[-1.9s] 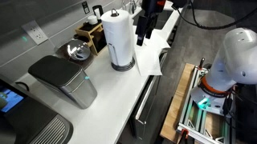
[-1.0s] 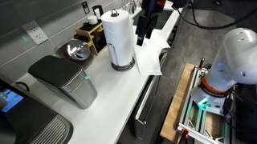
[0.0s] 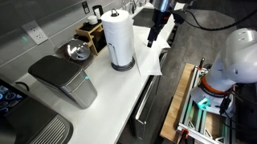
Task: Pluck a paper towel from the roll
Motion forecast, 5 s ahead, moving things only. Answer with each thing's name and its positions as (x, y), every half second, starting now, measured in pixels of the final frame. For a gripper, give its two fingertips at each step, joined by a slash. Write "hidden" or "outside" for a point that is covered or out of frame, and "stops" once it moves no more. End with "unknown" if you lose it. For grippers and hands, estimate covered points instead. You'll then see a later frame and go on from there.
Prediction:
gripper: (154, 40)/(149, 47) (149, 38)/(145, 45) (149, 38)/(145, 44) (149, 43)/(144, 50) (144, 44)/(141, 51) (141, 45)/(139, 53) (139, 45)/(137, 53) (137, 48)/(135, 52) (136, 50)/(135, 52) (137, 51)/(136, 52) (139, 50)/(138, 50)

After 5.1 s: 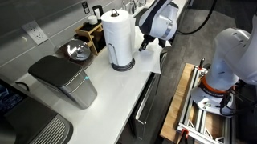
white paper towel sheet: (147, 57) (149, 57) (149, 56) (148, 52) (145, 46) (143, 39) (144, 36) (145, 34) (147, 32) (146, 37) (145, 39)
gripper: (140, 50)/(139, 51) (143, 51)/(143, 52) (143, 51)/(143, 51) (139, 45)/(139, 46) (136, 33)/(136, 34) (134, 21)/(134, 22) (134, 20)/(134, 21) (137, 12)/(137, 13) (146, 13)/(145, 14) (148, 22)/(147, 23) (150, 21)/(146, 26)

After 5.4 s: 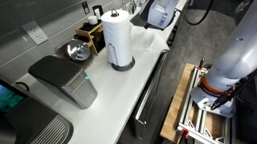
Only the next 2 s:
gripper: (152, 20)/(146, 28) (155, 25)/(149, 32) (154, 23)/(150, 30) (152, 4)/(146, 11) outside/(144, 1)

